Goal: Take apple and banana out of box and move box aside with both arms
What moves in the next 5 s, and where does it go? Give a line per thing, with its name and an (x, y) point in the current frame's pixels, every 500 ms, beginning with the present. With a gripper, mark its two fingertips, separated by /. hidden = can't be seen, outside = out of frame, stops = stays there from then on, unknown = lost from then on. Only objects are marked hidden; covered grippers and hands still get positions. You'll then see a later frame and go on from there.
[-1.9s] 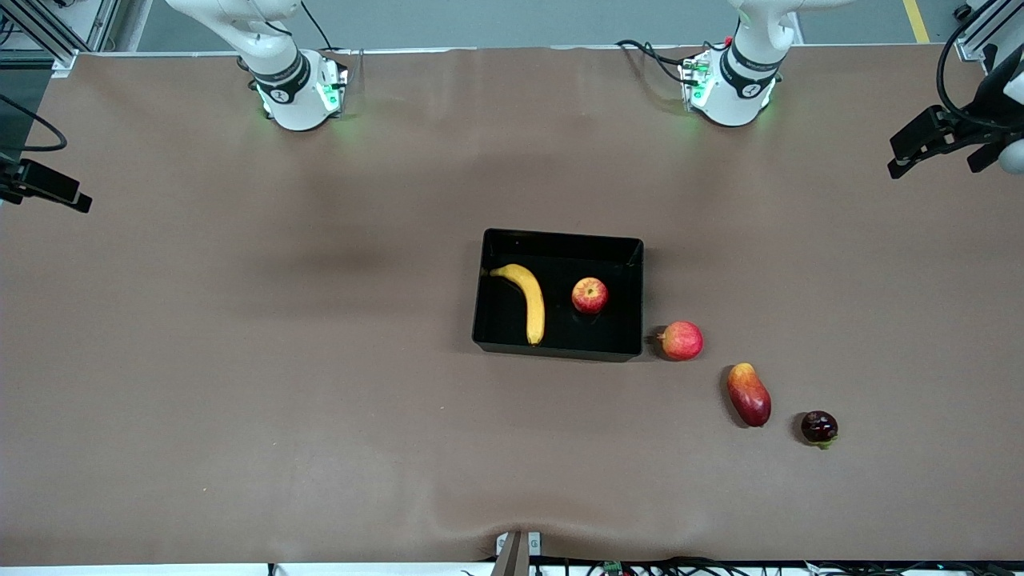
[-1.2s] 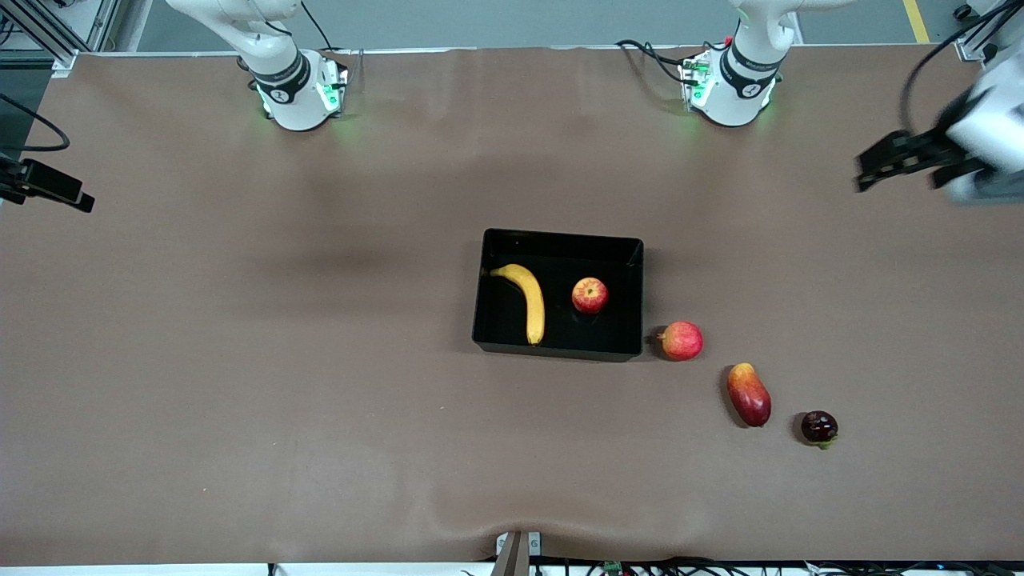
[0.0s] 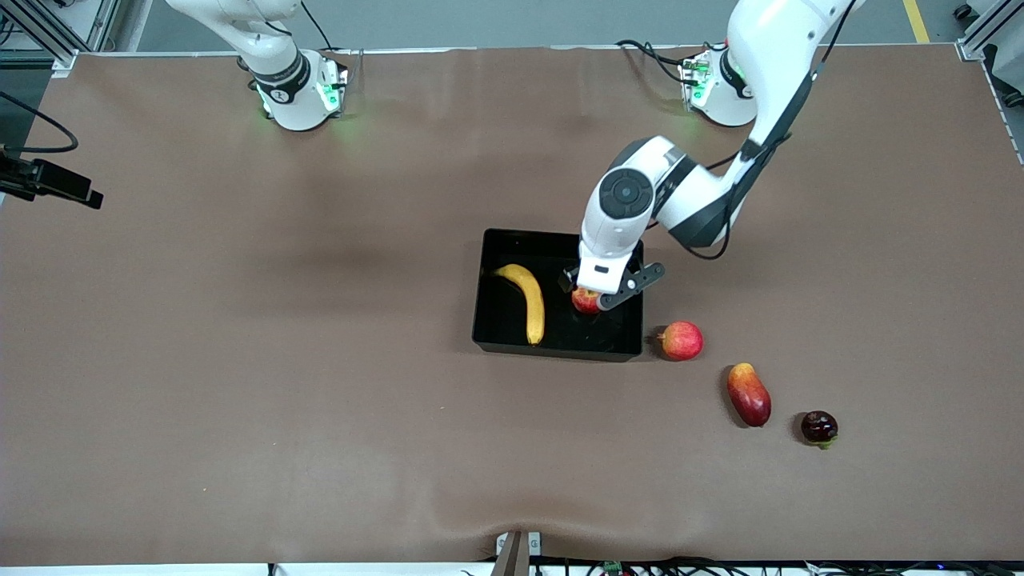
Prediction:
red apple: (590, 294) hidden (605, 314) (657, 319) (746, 328) (830, 336) stops
robot's left gripper: (573, 285)/(610, 263) (573, 305)/(605, 282) (577, 316)/(605, 298) (652, 325)/(688, 310) (784, 328)/(823, 319) (814, 339)/(848, 336) (807, 346)/(848, 343) (759, 326)/(805, 318) (623, 284)/(670, 278) (540, 268)/(584, 266) (512, 282)/(552, 281)
robot's right gripper: (38, 195)/(99, 202) (57, 205)/(119, 209) (86, 229)/(146, 231) (133, 237)/(192, 235) (142, 240)/(198, 239) (143, 247)/(199, 245) (157, 252)/(211, 254) (175, 266)/(228, 269) (191, 281)/(244, 284) (207, 290)/(259, 294) (218, 293)/(268, 297)

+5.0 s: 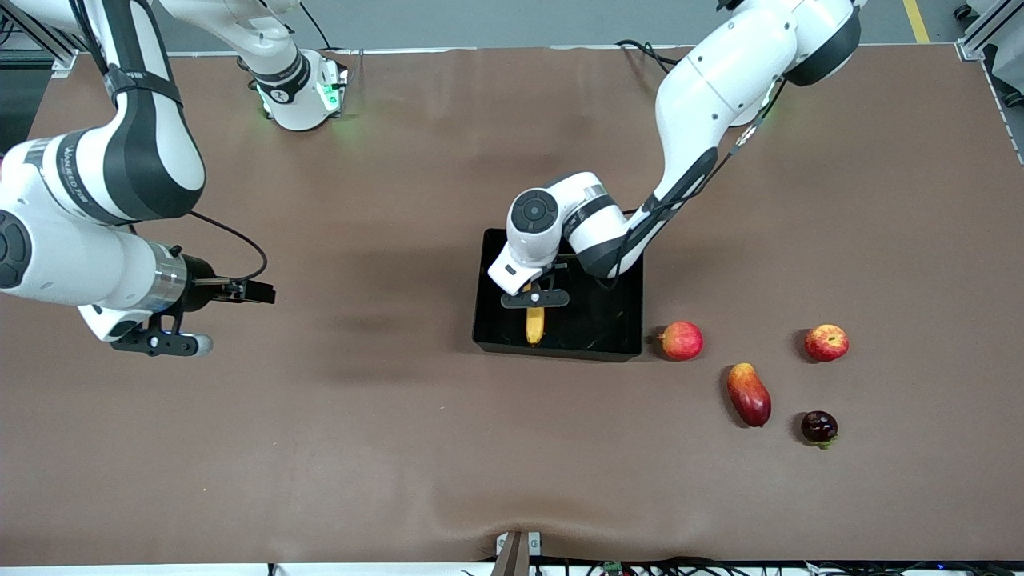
yellow banana: (525, 298) (532, 307) (539, 317) (548, 327) (644, 331) (755, 328) (753, 325) (771, 325) (768, 335) (767, 345) (765, 349)
black box: (558, 294) (561, 300) (563, 305) (565, 310) (565, 310) (565, 310) (565, 310) (561, 311) (544, 314) (459, 321) (349, 317)
robot's left gripper: (511, 283)/(551, 281) (510, 285)/(543, 283) (523, 295)/(528, 295) (552, 312)/(556, 311) (654, 320)/(658, 319) (753, 317)/(756, 316) (748, 313)/(751, 312) (763, 317)/(766, 315) (758, 329)/(760, 328) (752, 345)/(773, 331) (785, 344)/(828, 318)
robot's right gripper: (221, 294)/(270, 297) (251, 300)/(298, 304) (271, 301)/(317, 306) (301, 306)/(346, 310) (366, 315)/(412, 312) (438, 338)/(483, 329) (468, 333)/(507, 327) (481, 331)/(486, 331) (467, 327)/(469, 327) (376, 324)/(379, 324) (242, 335)/(244, 335)

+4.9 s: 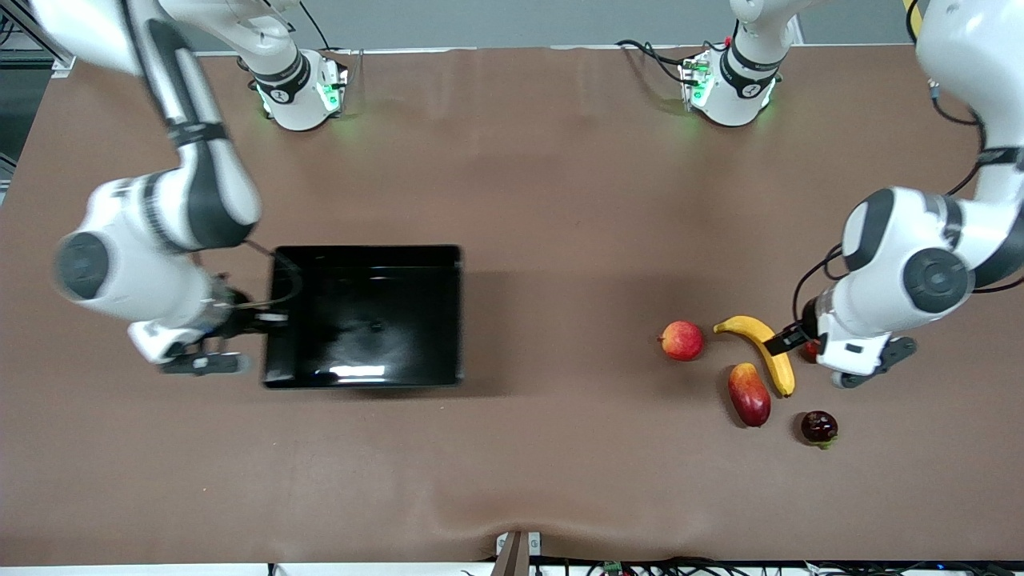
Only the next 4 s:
black box: (365, 317) (297, 319) (241, 322) (247, 323) stops
robot's left gripper: (773, 345)/(814, 320) (855, 314)/(911, 290) (929, 247)/(1002, 240) (927, 224)/(1006, 219) (926, 187)/(1004, 179) (902, 176)/(979, 172) (891, 174)/(966, 173) (905, 172)/(982, 170) (903, 170)/(979, 167)
robot's right gripper: (274, 331)/(277, 331) (162, 334)/(164, 334) (164, 329)/(166, 329) (167, 332)/(178, 332) (126, 336)/(172, 334) (105, 260)/(163, 258) (65, 195)/(128, 200) (46, 204)/(111, 208) (52, 208)/(116, 211)

